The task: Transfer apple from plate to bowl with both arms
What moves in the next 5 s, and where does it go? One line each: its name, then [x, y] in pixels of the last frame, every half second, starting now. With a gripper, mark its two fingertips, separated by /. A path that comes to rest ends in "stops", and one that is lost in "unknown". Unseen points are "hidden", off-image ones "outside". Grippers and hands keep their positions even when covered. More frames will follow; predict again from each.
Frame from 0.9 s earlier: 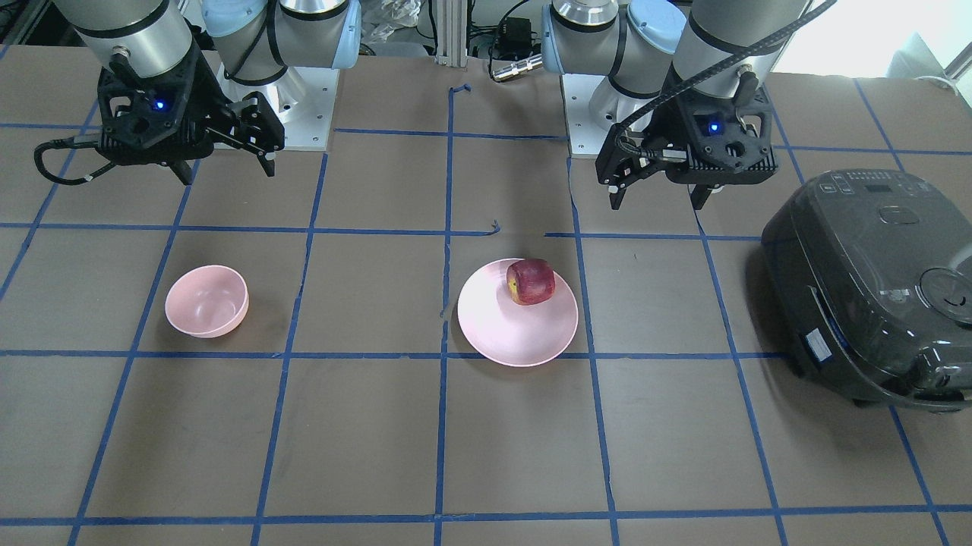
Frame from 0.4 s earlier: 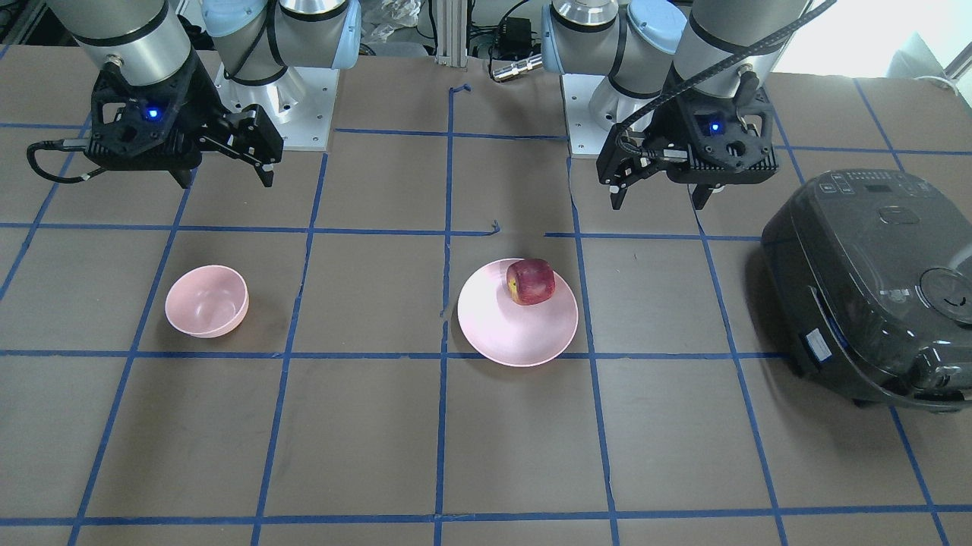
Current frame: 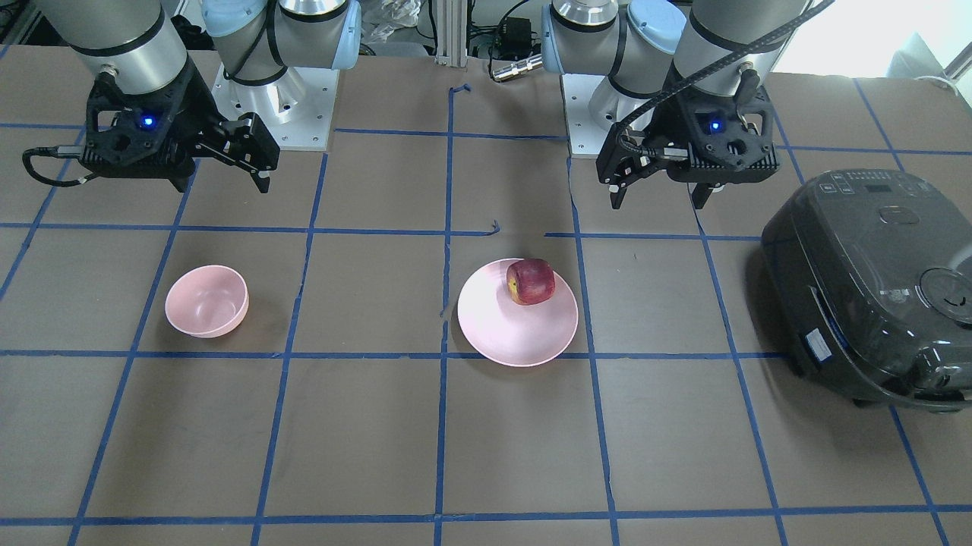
red apple: [530, 281] [530, 281] [530, 281] [530, 281] [530, 281] [530, 281] [530, 281] [530, 282] [529, 285] [515, 289] [494, 293]
small pink bowl: [207, 300] [207, 300] [207, 300] [207, 300] [207, 300] [207, 300] [207, 300] [207, 300] [207, 300] [216, 301] [233, 302]
robot's left gripper: [692, 204]/[618, 204] [691, 203]/[618, 203] [686, 204]/[614, 205] [667, 205]/[600, 215] [612, 225]/[554, 237] [574, 260]/[523, 270] [561, 273]/[512, 282] [554, 276]/[507, 283] [547, 279]/[512, 283] [537, 285]/[503, 297] [513, 282]/[482, 301]
robot's right gripper: [263, 187]/[190, 186] [263, 191]/[189, 190] [265, 193]/[191, 193] [264, 194]/[190, 193] [264, 194]/[190, 194] [262, 195]/[188, 194] [240, 222]/[167, 218] [148, 267]/[81, 271] [177, 291]/[120, 298] [191, 299]/[146, 305] [181, 304]/[179, 304]

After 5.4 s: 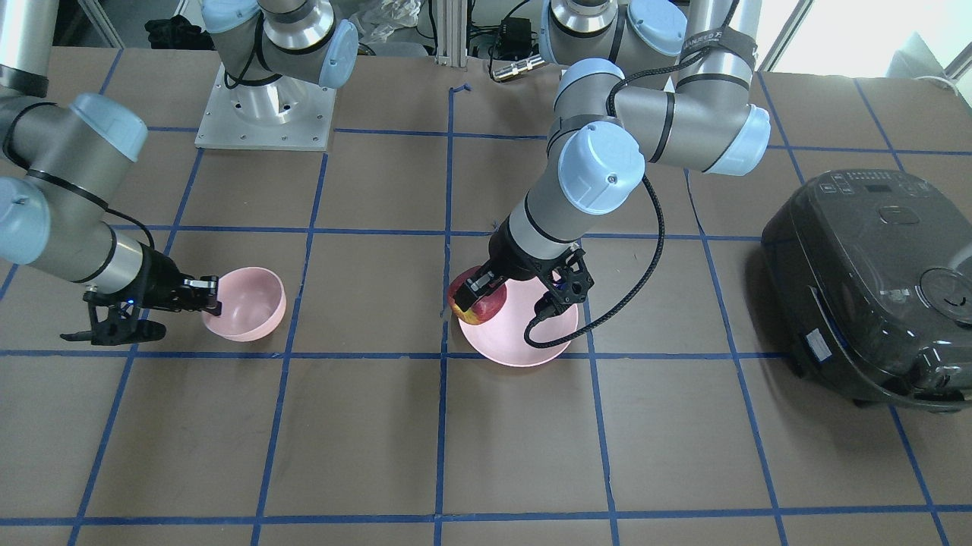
red apple: [478, 296] [450, 291] [422, 287] [397, 292] [373, 302] [359, 309] stops
small pink bowl: [245, 303] [293, 307] [342, 311] [357, 312] stops
robot's left gripper: [493, 282]/[465, 304] [464, 286]/[437, 314] [436, 274]/[409, 303] [414, 265]/[386, 292] [371, 277]/[342, 302] [368, 289]/[338, 313] [384, 286]/[340, 312] [441, 264]/[387, 277] [557, 188]/[485, 177] [645, 167]/[570, 159] [654, 170]/[580, 162]
robot's right gripper: [218, 308]/[216, 309] [310, 303]/[308, 303] [329, 298]/[326, 298] [330, 304]/[291, 298] [262, 296]/[207, 284] [236, 282]/[176, 269] [208, 262]/[142, 247] [233, 227]/[161, 217] [254, 197]/[178, 189] [252, 188]/[175, 181] [241, 200]/[163, 191]

